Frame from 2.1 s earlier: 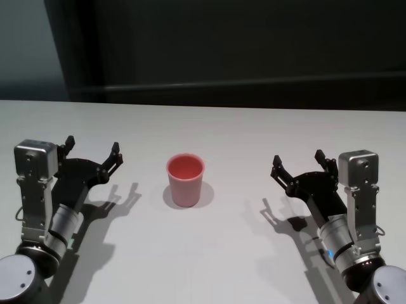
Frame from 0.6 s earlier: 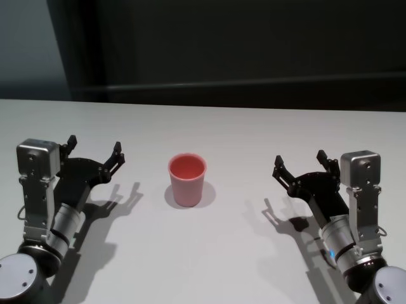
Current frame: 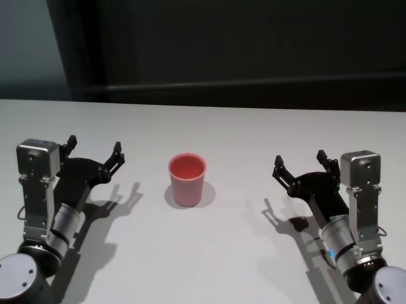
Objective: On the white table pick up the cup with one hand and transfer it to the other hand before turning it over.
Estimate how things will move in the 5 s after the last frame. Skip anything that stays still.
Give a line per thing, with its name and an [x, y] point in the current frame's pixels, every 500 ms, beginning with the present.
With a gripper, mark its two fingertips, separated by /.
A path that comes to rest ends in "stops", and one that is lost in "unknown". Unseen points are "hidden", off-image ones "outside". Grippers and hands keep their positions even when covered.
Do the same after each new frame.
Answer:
robot's left gripper: [74, 139]/[116, 145] [74, 139]/[116, 145] [74, 139]/[116, 145] [74, 139]/[116, 145] [75, 137]/[116, 144] [73, 122]/[115, 134] [79, 98]/[121, 119] [107, 86]/[142, 121] [139, 99]/[159, 143] [156, 123]/[164, 169] [161, 135]/[161, 180]

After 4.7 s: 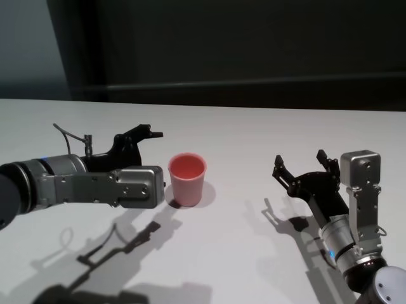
pink plastic cup: [186, 179] [186, 179] [186, 179] [186, 179] [186, 179] [186, 179] [186, 179] [186, 179] [185, 178] [187, 174] [194, 164]
robot's left gripper: [158, 130]/[162, 176] [163, 138]/[160, 182] [170, 142]/[161, 184] [181, 144]/[168, 185] [191, 150]/[175, 189] [192, 155]/[174, 193] [187, 159]/[170, 195] [183, 164]/[169, 195] [183, 171]/[174, 190] [184, 178]/[180, 186] [192, 178]/[191, 181]

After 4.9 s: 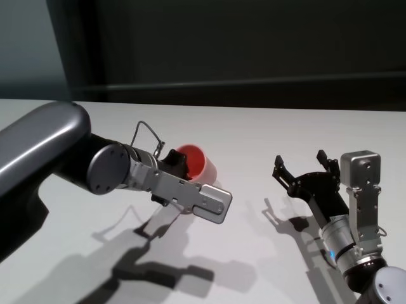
pink plastic cup: [195, 167] [192, 151] [189, 136] [187, 117] [200, 100] [228, 98] [246, 100] [251, 100] stops
robot's left gripper: [190, 179]/[189, 182] [199, 172]/[198, 175] [194, 158]/[194, 161] [188, 134]/[189, 137] [198, 115]/[200, 118] [225, 113]/[226, 116] [243, 115]/[245, 118] [250, 115]/[251, 118] stops
robot's right gripper: [279, 156]/[318, 152] [279, 156]/[318, 152] [279, 156]/[318, 152] [279, 156]/[318, 152] [279, 156]/[318, 152] [279, 156]/[318, 152] [279, 156]/[318, 152] [279, 156]/[318, 152] [279, 156]/[318, 152] [277, 155]/[317, 151] [272, 150]/[311, 144]

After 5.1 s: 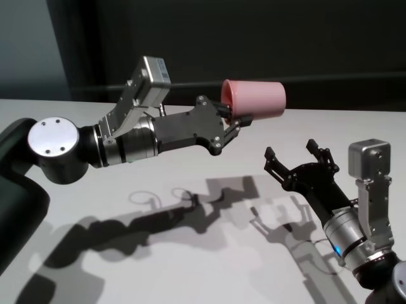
robot's right gripper: [272, 147]/[311, 143] [287, 137]/[319, 137] [314, 128]/[330, 135] [324, 122]/[326, 133] [322, 112]/[316, 126] [315, 95]/[308, 111] [305, 86]/[298, 103] [300, 86]/[291, 101] [298, 88]/[289, 103] [296, 90]/[286, 105] [292, 89]/[282, 104]

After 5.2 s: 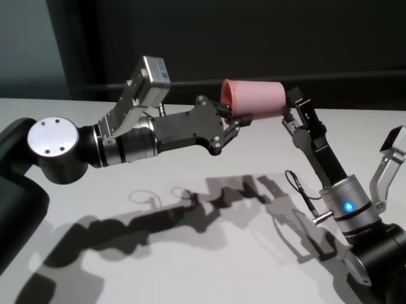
robot's right gripper: [291, 89]/[280, 103] [286, 89]/[276, 104] [281, 90]/[270, 104] [276, 88]/[265, 103] [273, 86]/[263, 100] [274, 84]/[263, 98] [274, 86]/[262, 100] stops

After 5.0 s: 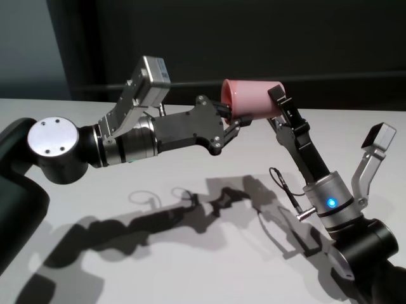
robot's left gripper: [251, 115]/[252, 118] [251, 115]/[252, 118] [251, 115]/[252, 118] [251, 111]/[255, 122] [250, 104]/[260, 129] [242, 102]/[256, 139] [216, 103]/[235, 142] [175, 102]/[202, 133] [136, 106]/[171, 124] [111, 121]/[149, 129] [101, 132]/[140, 137]

